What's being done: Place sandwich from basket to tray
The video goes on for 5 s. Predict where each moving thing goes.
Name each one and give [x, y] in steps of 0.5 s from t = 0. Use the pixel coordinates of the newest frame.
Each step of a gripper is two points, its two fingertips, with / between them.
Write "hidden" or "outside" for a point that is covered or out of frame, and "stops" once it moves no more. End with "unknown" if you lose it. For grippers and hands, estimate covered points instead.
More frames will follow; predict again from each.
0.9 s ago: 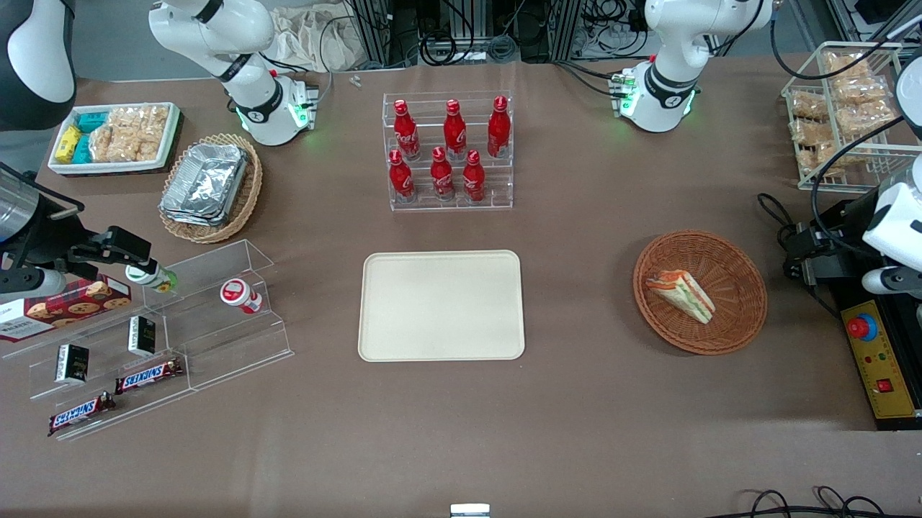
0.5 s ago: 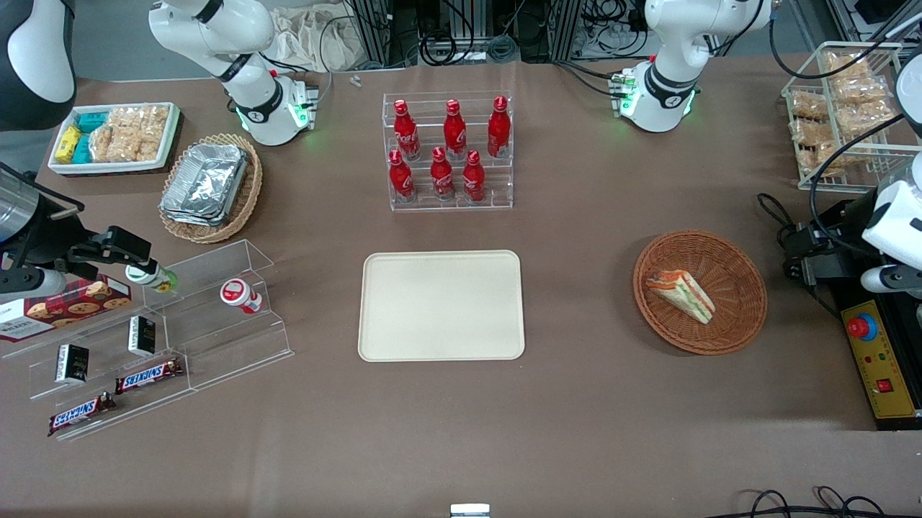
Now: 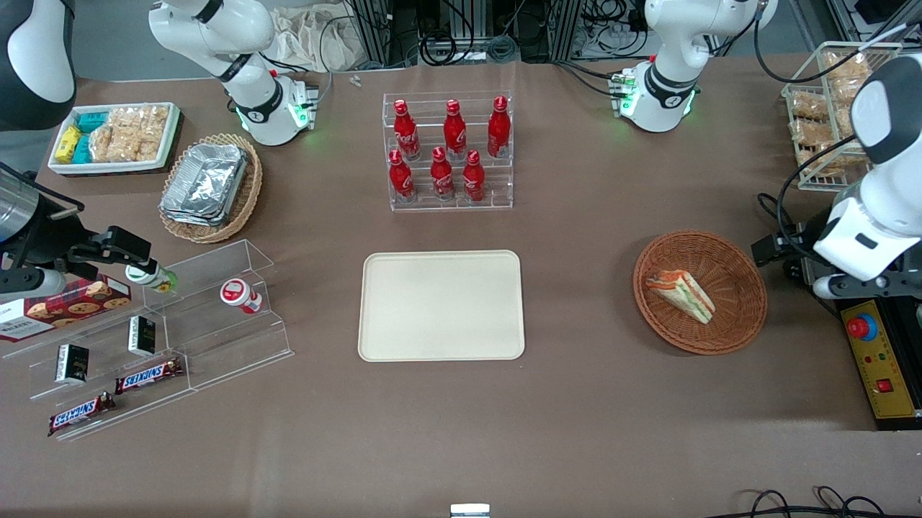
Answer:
wrapped triangular sandwich: [681, 295] [681, 295] [681, 295] [681, 295] [685, 292] [703, 277] [739, 256] [703, 253] [634, 257] [544, 275] [513, 294]
gripper: [758, 264]/[813, 260] [727, 276]/[772, 261] [691, 289]/[721, 263] [680, 298]/[705, 270] [674, 303]/[696, 276] [689, 287]/[697, 277] [741, 254]/[746, 248] [726, 243]/[734, 241] [631, 238]/[639, 238] [531, 257]/[538, 258] [493, 288]/[499, 288]

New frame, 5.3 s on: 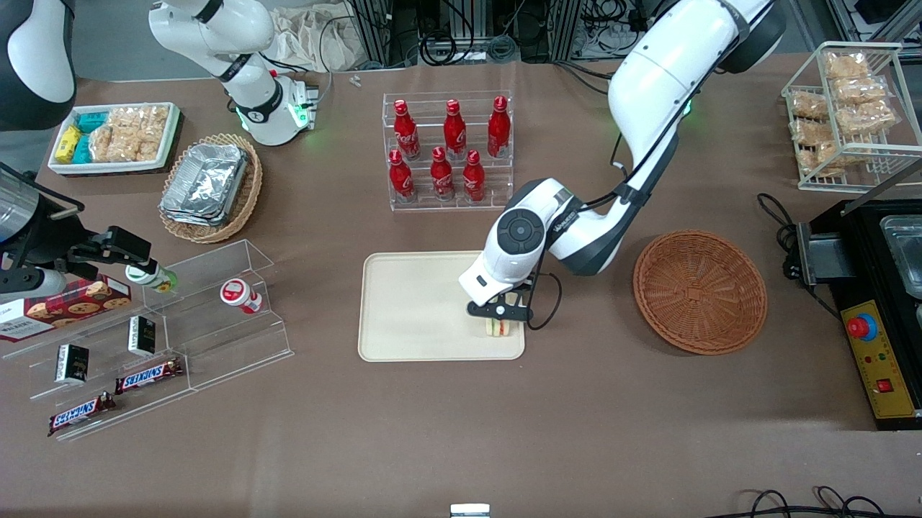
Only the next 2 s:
gripper: [494, 293]/[499, 294] [485, 296]/[511, 297] [541, 281]/[587, 282] [657, 251]/[714, 254] [752, 227]/[815, 223]

